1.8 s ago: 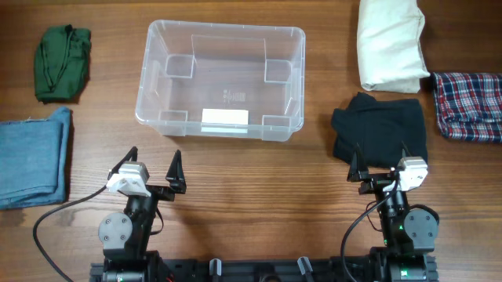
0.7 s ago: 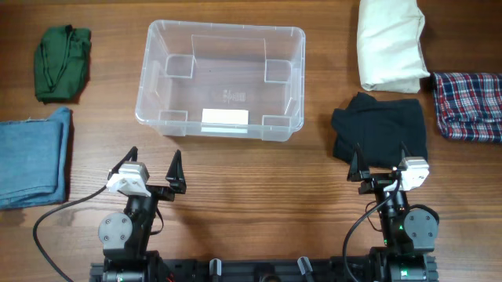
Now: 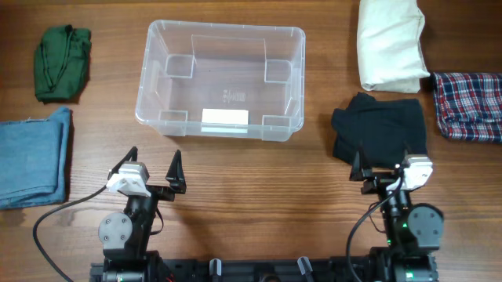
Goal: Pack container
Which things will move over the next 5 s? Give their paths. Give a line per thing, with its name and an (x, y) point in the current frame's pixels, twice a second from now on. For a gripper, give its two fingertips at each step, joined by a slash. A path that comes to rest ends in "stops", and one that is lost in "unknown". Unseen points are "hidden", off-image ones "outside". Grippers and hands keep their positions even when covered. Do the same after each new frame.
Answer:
black folded garment: (380, 132) (380, 132) (380, 132) (380, 132) (380, 132) (380, 132) (379, 132) (375, 131) (364, 127) (357, 125) (363, 105)
robot's right gripper: (361, 142)/(403, 141) (387, 96)/(435, 102) (442, 107)/(469, 144) (434, 113)/(453, 144) (419, 123)/(441, 146) (424, 124)/(449, 146) (405, 132)/(427, 149) (388, 129)/(408, 142) (382, 132)/(387, 135) (382, 132)/(383, 133) (387, 97)/(388, 97)

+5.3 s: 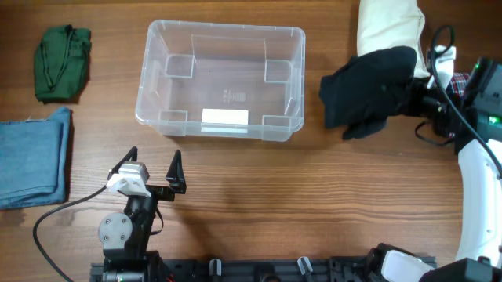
black folded garment: (368, 90) (381, 73) (364, 48) (311, 36) (265, 43) (219, 50) (211, 53) (211, 55) (210, 53) (217, 71) (245, 75)
robot's right gripper: (386, 82)/(387, 82) (398, 62)/(399, 62) (387, 36)/(389, 36) (322, 13)/(323, 12) (253, 25)/(255, 24) (221, 40)/(222, 39) (217, 43)/(219, 42) (220, 51)/(221, 50) (216, 45)/(217, 44) (219, 63)/(220, 63) (263, 59)/(266, 59)

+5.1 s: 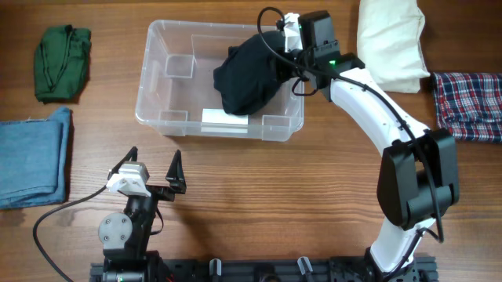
robot's right gripper: (267, 60)/(274, 58) (263, 61)/(289, 53) (257, 59)/(285, 42) (269, 69)/(274, 66) (272, 73)/(272, 72) (271, 83)/(272, 83) (264, 61)/(264, 61) (267, 41)/(268, 41) (269, 46)/(270, 46) (268, 70)/(268, 70) (270, 79)/(270, 79)

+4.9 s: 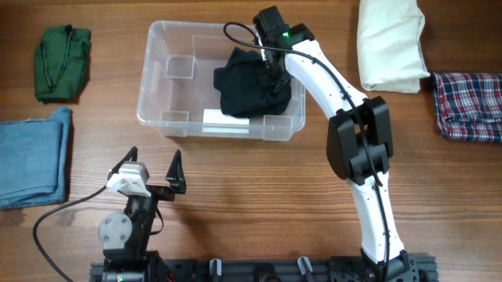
robot's right gripper: (269, 79)/(269, 79) (272, 83)/(272, 83) (274, 78)/(274, 78) (280, 87)/(280, 87) (286, 85)/(286, 85) (280, 92)/(280, 92) (278, 94)/(278, 94) (278, 95)/(278, 95) (271, 74)/(277, 72) (285, 45)/(319, 40) (380, 15)/(414, 26)

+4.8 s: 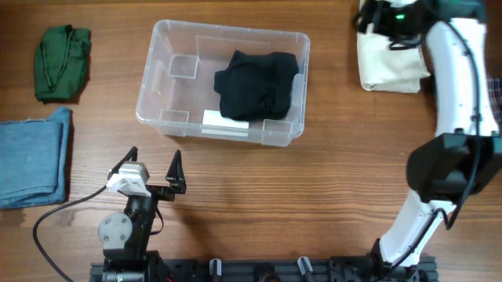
cream folded cloth: (391, 45) (391, 45) (391, 45) (391, 45) (391, 45) (390, 44) (381, 43) (375, 42) (382, 30) (371, 11) (284, 25)
robot's right gripper: (355, 22)/(389, 32) (412, 15)/(445, 25) (409, 37)/(440, 45) (398, 51)/(424, 59) (394, 51)/(417, 59) (387, 47)/(406, 55) (374, 48)/(379, 51) (373, 47)/(374, 48) (388, 20)/(390, 21) outside (280, 19)/(283, 18)

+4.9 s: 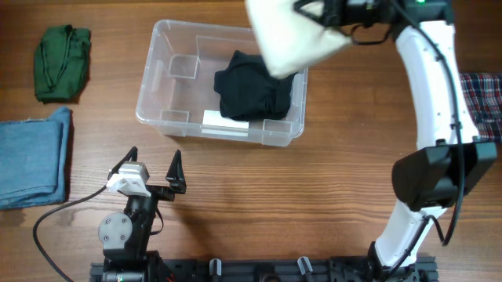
cream folded cloth: (293, 22) (246, 38) (205, 51) (191, 53) (186, 61) (181, 65) (179, 67) (180, 69) (182, 70) (185, 71) (194, 73)
robot's right gripper: (291, 10)/(293, 9) (243, 38)/(246, 36) (200, 41)/(205, 41) (182, 51)/(187, 51) (179, 60)/(184, 60) (174, 66)/(179, 66) (170, 68)/(184, 69) (166, 70)/(195, 72) (168, 70)/(200, 66) (178, 71)/(213, 66) (190, 72)/(226, 65)

